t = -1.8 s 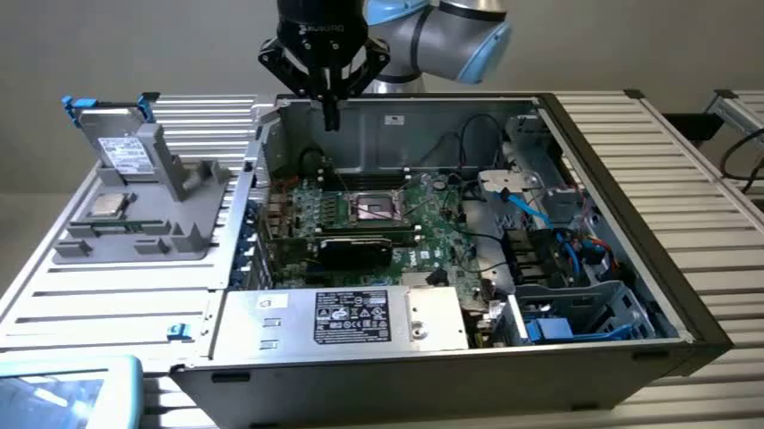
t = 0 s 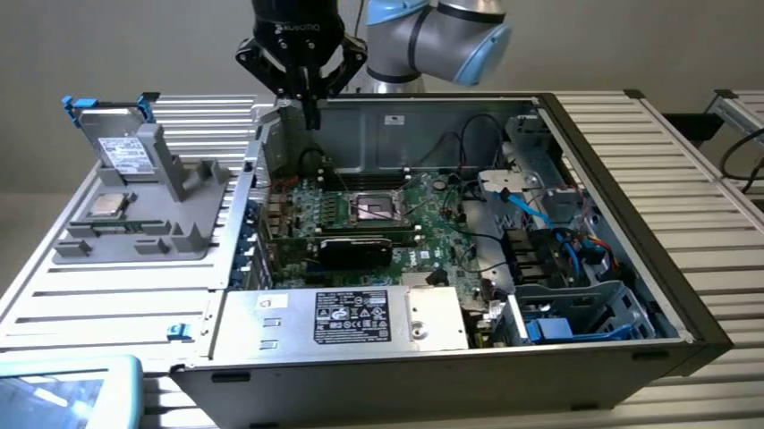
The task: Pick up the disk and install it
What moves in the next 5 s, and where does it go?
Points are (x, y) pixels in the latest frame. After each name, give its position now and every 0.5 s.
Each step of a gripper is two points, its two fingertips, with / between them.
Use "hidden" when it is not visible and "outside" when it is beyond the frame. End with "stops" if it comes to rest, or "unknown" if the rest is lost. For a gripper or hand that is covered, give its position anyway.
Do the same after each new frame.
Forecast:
gripper: (312, 125)/(312, 125) (293, 123)/(292, 123) (274, 122)/(273, 122) (255, 121)/(254, 121) (235, 121)/(234, 121) (214, 120)/(214, 120) (196, 119)/(195, 119) (180, 117)/(180, 117) (170, 116)/(169, 116) (159, 114)/(159, 114) (151, 114)/(150, 114)

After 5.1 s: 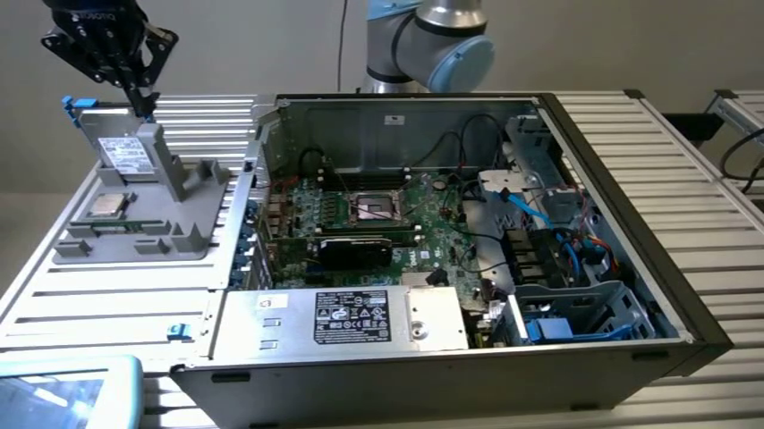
gripper: (149, 114)/(149, 114) (139, 113)/(139, 113) (126, 112)/(126, 112) (124, 106)/(124, 105) (123, 99)/(122, 99) (115, 95)/(115, 95) (110, 90)/(110, 90) (105, 85)/(105, 85) (98, 82)/(97, 82) (93, 80)/(92, 79) (90, 77)/(90, 77)

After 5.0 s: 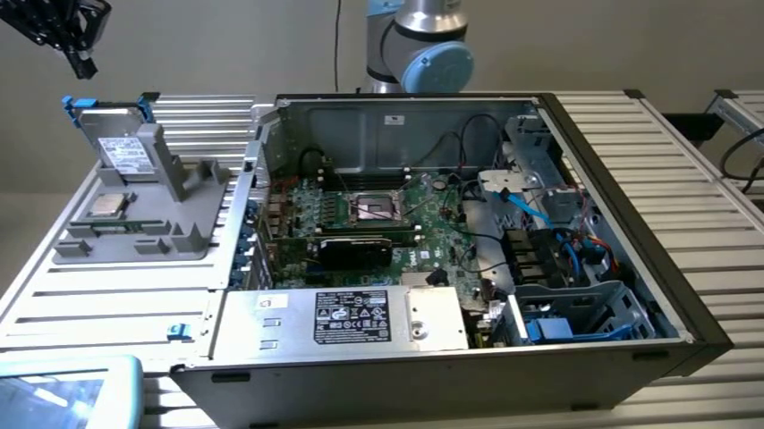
gripper: (90, 77)/(90, 77) (87, 75)/(87, 75) (83, 72)/(83, 72) (78, 71)/(78, 71) (72, 69)/(72, 69) stops

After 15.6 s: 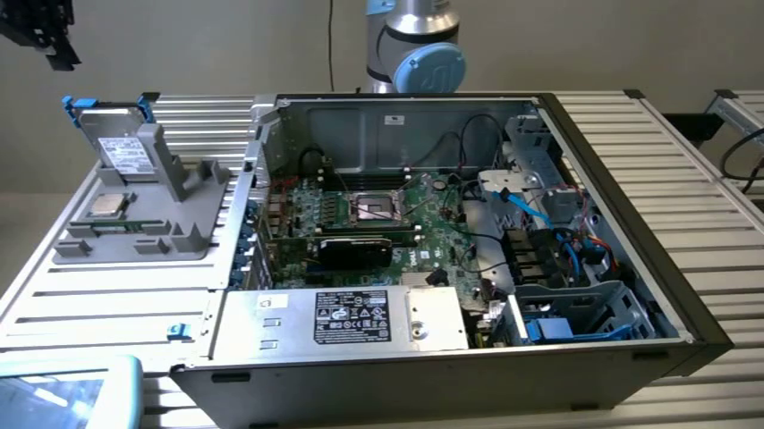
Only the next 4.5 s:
gripper: (72, 67)/(69, 70) (77, 64)/(65, 75) (81, 65)/(62, 81) (81, 70)/(63, 87) (83, 76)/(66, 93) (86, 82)/(70, 98) (89, 86)/(73, 105) (93, 91)/(77, 110) (97, 96)/(82, 116) (99, 101)/(85, 121)

